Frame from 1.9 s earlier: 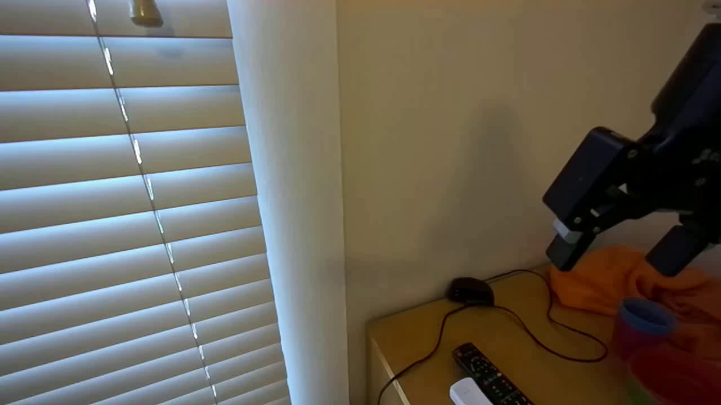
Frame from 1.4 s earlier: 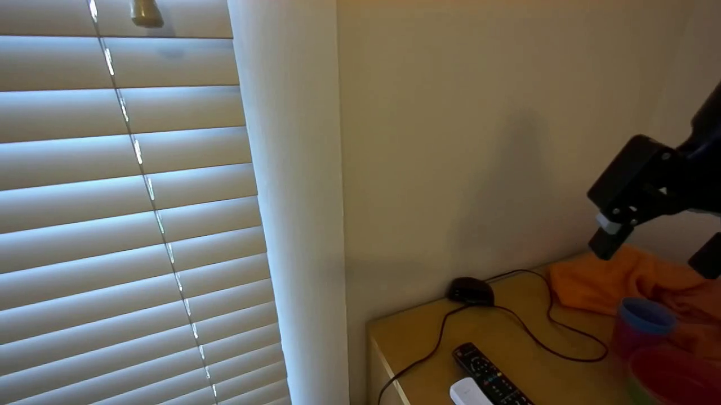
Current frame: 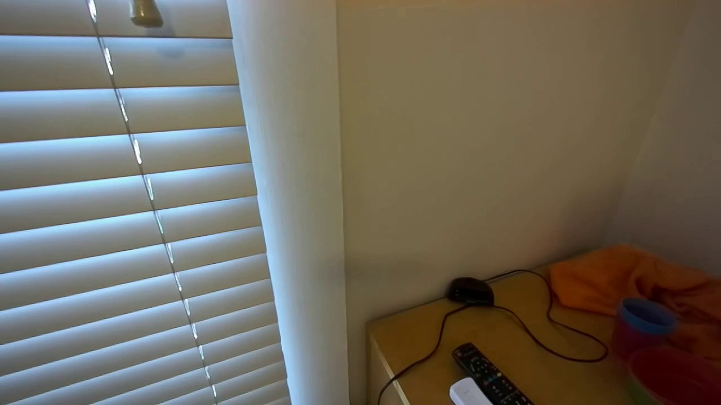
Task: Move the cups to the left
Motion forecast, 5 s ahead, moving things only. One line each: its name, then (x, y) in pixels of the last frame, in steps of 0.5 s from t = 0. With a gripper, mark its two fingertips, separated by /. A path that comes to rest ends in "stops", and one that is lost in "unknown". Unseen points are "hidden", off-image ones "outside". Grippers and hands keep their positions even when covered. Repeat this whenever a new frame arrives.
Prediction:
stacked pink and blue cups: (641, 331) (641, 331) (641, 331) (641, 331) (641, 331) (642, 323) (646, 301) (646, 279) (617, 262) (515, 258) (458, 275)
gripper: outside outside outside/(674, 300) (696, 331)/(636, 303) (708, 351)/(655, 322) (669, 331)/(654, 322) (660, 323)/(656, 321) (671, 258)/(667, 257) (668, 268)/(664, 267) (530, 248)/(527, 247) (476, 275)/(472, 275)

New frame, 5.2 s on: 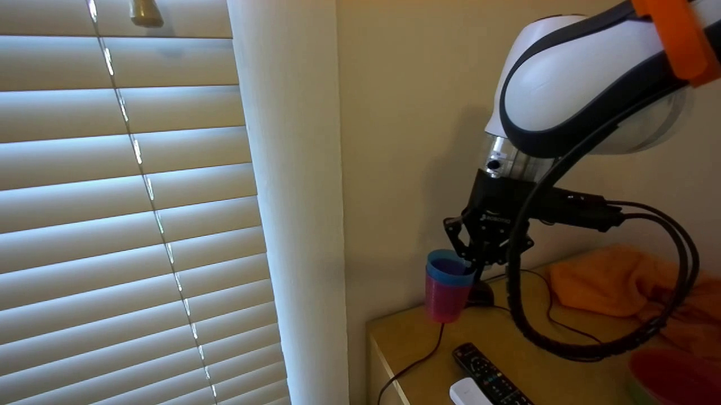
stacked pink and blue cups: (448, 286) (444, 284) (415, 286) (397, 303) (381, 322) (397, 333) (416, 330) (414, 314) (408, 307) (404, 317) (403, 322)
gripper: (474, 279)/(471, 279) (471, 279)/(467, 278) (439, 287)/(436, 286) (403, 293)/(400, 291) (395, 320)/(392, 318) (425, 338)/(422, 336) (437, 332)/(434, 331) (437, 306)/(434, 306) (431, 303)/(428, 302) (425, 311)/(422, 310) (438, 314)/(411, 304)

